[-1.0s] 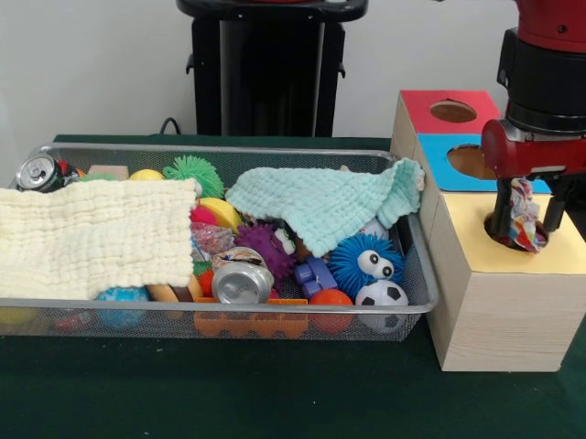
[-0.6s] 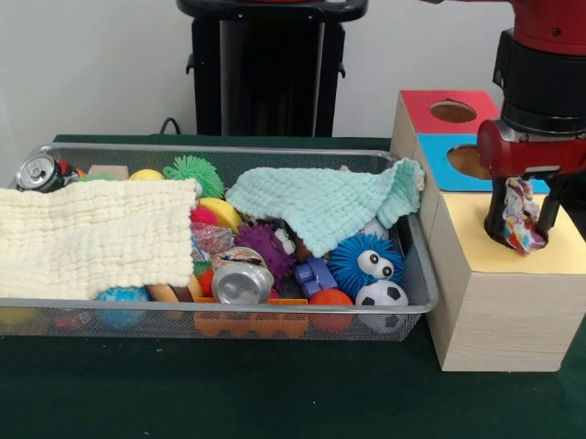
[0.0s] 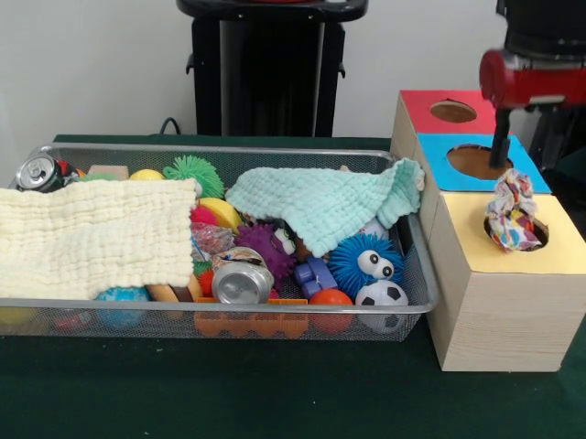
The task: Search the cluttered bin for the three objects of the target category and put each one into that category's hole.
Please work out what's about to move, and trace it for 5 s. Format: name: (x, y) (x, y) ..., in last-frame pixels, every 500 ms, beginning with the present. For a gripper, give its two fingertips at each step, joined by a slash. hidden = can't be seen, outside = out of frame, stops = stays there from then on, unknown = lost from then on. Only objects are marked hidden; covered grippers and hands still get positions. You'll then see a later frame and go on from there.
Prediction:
gripper: (536, 179)/(499, 182) (568, 55)/(528, 58) outside/(545, 15) (584, 21)/(542, 24) outside/(557, 39) outside/(564, 95) (569, 148)/(532, 150) (532, 172)/(497, 173) (522, 186)/(488, 187) (502, 200)/(499, 201) (499, 201)/(499, 201)

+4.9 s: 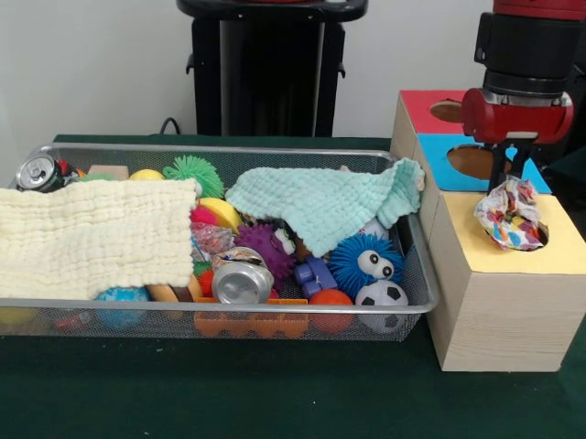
crumpled colorful dotted paper: (509, 216) (509, 215) (510, 211) (508, 195) (509, 190) (513, 190) (512, 191) (510, 207) stops
gripper: (499, 201)/(499, 201) (499, 201)/(499, 201) (500, 197)/(500, 197) (494, 177)/(494, 177) (501, 167)/(501, 167) (507, 168)/(507, 168) (507, 168)/(507, 168) (511, 167)/(487, 167) (515, 168)/(481, 168) (520, 163)/(485, 163) (540, 127)/(503, 127)

